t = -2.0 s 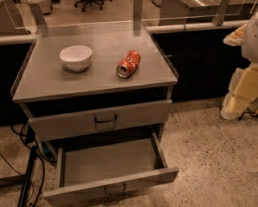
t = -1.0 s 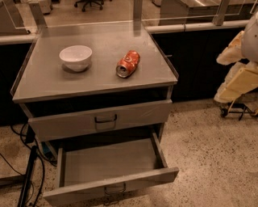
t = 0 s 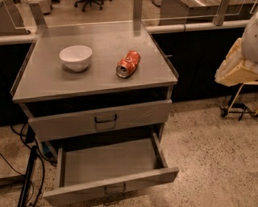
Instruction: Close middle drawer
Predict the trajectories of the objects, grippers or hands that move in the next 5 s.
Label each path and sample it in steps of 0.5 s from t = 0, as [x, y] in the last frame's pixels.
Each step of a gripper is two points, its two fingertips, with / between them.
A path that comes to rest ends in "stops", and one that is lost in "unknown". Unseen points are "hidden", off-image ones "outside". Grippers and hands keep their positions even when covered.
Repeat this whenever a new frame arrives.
robot gripper: [216, 78]/[217, 81] [209, 97]/[210, 101] [197, 133]/[198, 137] [193, 137]/[195, 142] [178, 156]/[180, 160] [167, 171]/[168, 175] [166, 174]/[167, 178] [165, 183]/[167, 187] [162, 184]/[163, 188] [160, 185]/[162, 189] [157, 186]/[158, 190]

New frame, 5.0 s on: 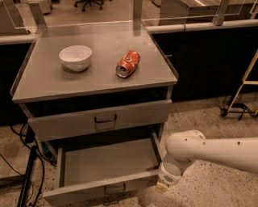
gray drawer with black handle: [111, 167] [111, 167] [111, 167] [111, 167] [111, 165] [110, 163] [110, 163] [110, 160] [109, 152] stops
robot gripper: [157, 186]/[158, 190] [154, 185]/[156, 189] [152, 184]/[154, 188] [150, 181]/[151, 184] [149, 178]/[150, 182] [148, 176]/[150, 180] [148, 176]/[150, 180] [150, 169]/[145, 191] [151, 159]/[143, 195] [150, 166]/[146, 189] [148, 175]/[149, 182]

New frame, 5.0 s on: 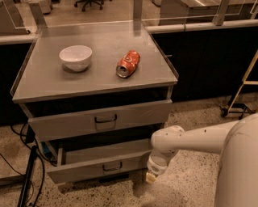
gray drawer with black handle: [108, 150] [108, 150] [108, 150] [108, 150] [108, 150] [108, 148] [107, 141] stops
robot gripper: [148, 175]/[149, 182] [145, 167]/[146, 171] [143, 160]/[144, 163] [143, 161]/[145, 164] [143, 161]/[144, 163] [145, 154]/[141, 172] [146, 146]/[137, 178] [145, 152]/[140, 172] [143, 159]/[144, 163] [139, 154]/[140, 157] [138, 151]/[139, 154]

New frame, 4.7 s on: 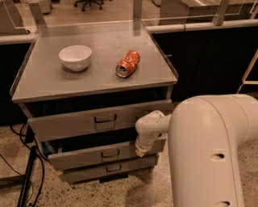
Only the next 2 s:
robot gripper: [138, 152]/[139, 156] [138, 151]/[139, 154] [138, 150]/[139, 153] [139, 147]/[137, 157] [141, 140]/[132, 167]

